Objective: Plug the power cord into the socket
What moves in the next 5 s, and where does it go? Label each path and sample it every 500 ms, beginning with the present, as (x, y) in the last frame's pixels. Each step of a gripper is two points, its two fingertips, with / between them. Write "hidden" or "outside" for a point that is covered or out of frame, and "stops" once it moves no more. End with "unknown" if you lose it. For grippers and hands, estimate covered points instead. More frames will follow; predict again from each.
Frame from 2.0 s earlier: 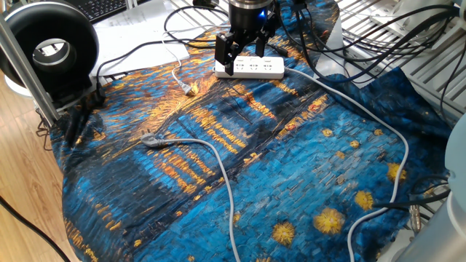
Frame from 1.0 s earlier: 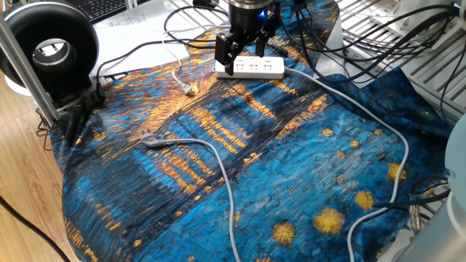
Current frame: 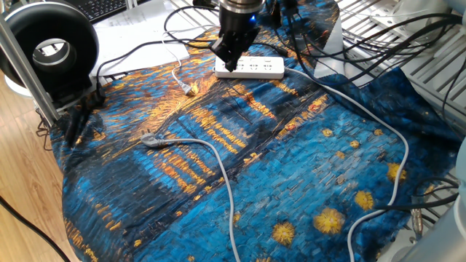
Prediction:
gripper: (228, 70)/(231, 68) (224, 76)/(226, 75) (220, 79)/(223, 77) (223, 90)/(225, 88) (219, 99)/(221, 97) (223, 98)/(225, 96) (230, 93)/(232, 90) (215, 100)/(218, 92) (211, 104)/(214, 96) (211, 106)/(214, 98) (199, 95)/(202, 87)

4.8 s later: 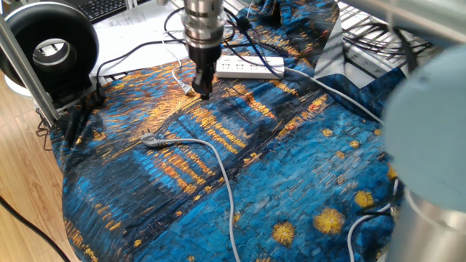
gripper: (205, 100)/(209, 92) (196, 94)/(199, 86) (190, 88)/(195, 81) (183, 83)/(187, 76) (177, 84)/(180, 77) (180, 83)/(183, 76) (184, 84)/(188, 77) (181, 87)/(185, 81) (180, 88)/(184, 83) (180, 91)/(184, 85) (184, 91)/(186, 89)

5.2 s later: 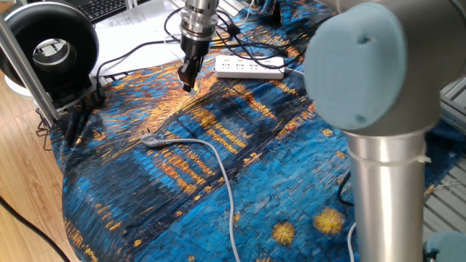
white two-prong power plug: (191, 90) (188, 83) (188, 82) (192, 87) (200, 92) (210, 93) (210, 97) (204, 97) (195, 96) (193, 104) (192, 113)
gripper: (187, 90)/(189, 88) (185, 81)/(187, 79) (186, 80)/(188, 79) (190, 86)/(192, 84) (193, 88)/(195, 86) (208, 88)/(210, 87) (213, 94)/(215, 93) (200, 93)/(202, 92) (194, 91)/(196, 90) (193, 100)/(195, 98) (192, 108)/(194, 107)

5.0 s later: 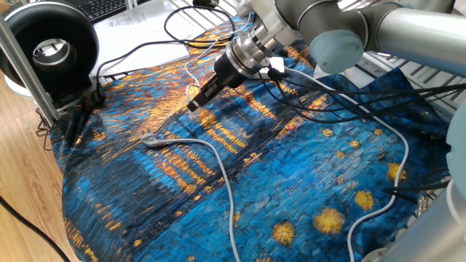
white two-prong power plug: (192, 113) (192, 115) (192, 117) (193, 118) (193, 121) (192, 125) stops
gripper: (192, 109)/(194, 107) (191, 112)/(192, 110) (191, 114)/(192, 112) (194, 116)/(196, 113) (192, 117)/(194, 113) (192, 118)/(195, 110) (203, 114)/(206, 106) (204, 123)/(206, 114) (215, 129)/(215, 119) (236, 132)/(234, 122) (220, 131)/(218, 122)

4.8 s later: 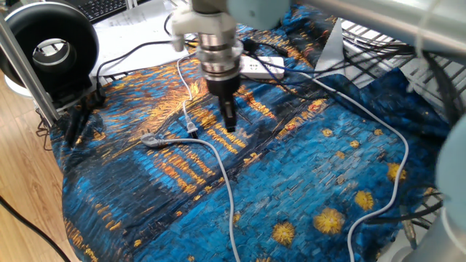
gripper: (233, 132)/(231, 122) (213, 131)/(212, 122) (213, 128)/(209, 119) (194, 131)/(191, 123) (190, 128)/(185, 120) (180, 128)/(174, 121) (174, 127)/(169, 121) (174, 135)/(170, 130) (175, 129)/(171, 124) (171, 131)/(168, 126) (170, 129)/(168, 124)

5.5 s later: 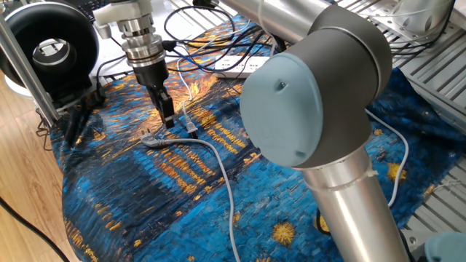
gripper: (171, 127)/(167, 122) (179, 127)/(174, 123) (187, 128)/(182, 123) (189, 129)/(185, 124) (189, 129)/(185, 125) (190, 128)/(186, 123) (192, 126)/(187, 121) (195, 127)/(189, 123) (197, 125)/(192, 122) stops

